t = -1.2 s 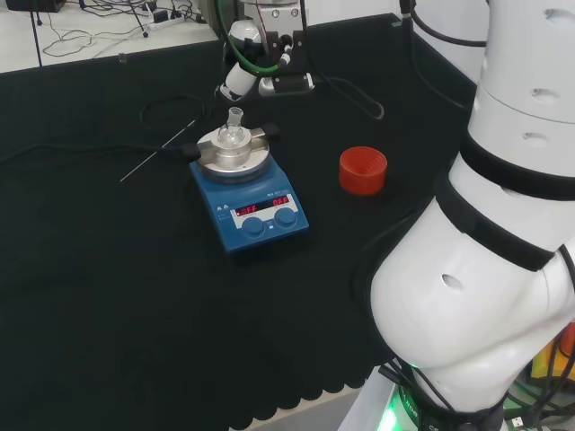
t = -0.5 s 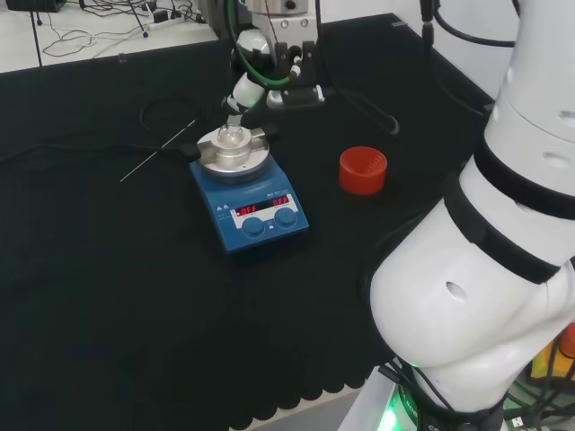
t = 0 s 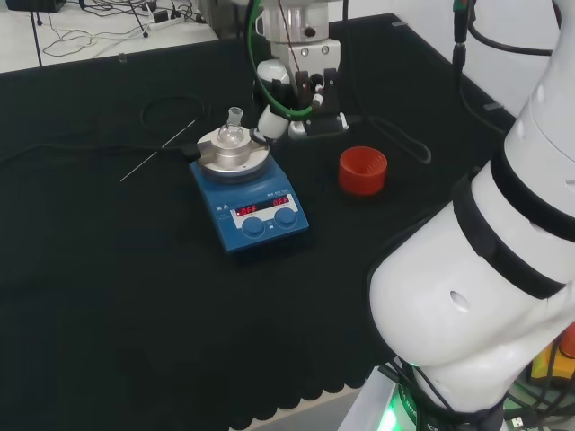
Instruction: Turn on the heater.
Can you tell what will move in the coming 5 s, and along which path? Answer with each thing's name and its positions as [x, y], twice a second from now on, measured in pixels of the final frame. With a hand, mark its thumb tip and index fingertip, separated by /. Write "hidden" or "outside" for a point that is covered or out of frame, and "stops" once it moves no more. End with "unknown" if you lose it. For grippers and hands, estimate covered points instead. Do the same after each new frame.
white and black robot hand: [259, 138]/[251, 93] [262, 154]/[250, 118] [265, 171]/[250, 142] [269, 187]/[250, 167] [266, 206]/[248, 190] [266, 216]/[248, 203] [265, 221]/[248, 210] [266, 224]/[247, 212] [268, 228]/[249, 216] [271, 231]/[252, 219] [271, 232]/[252, 221]

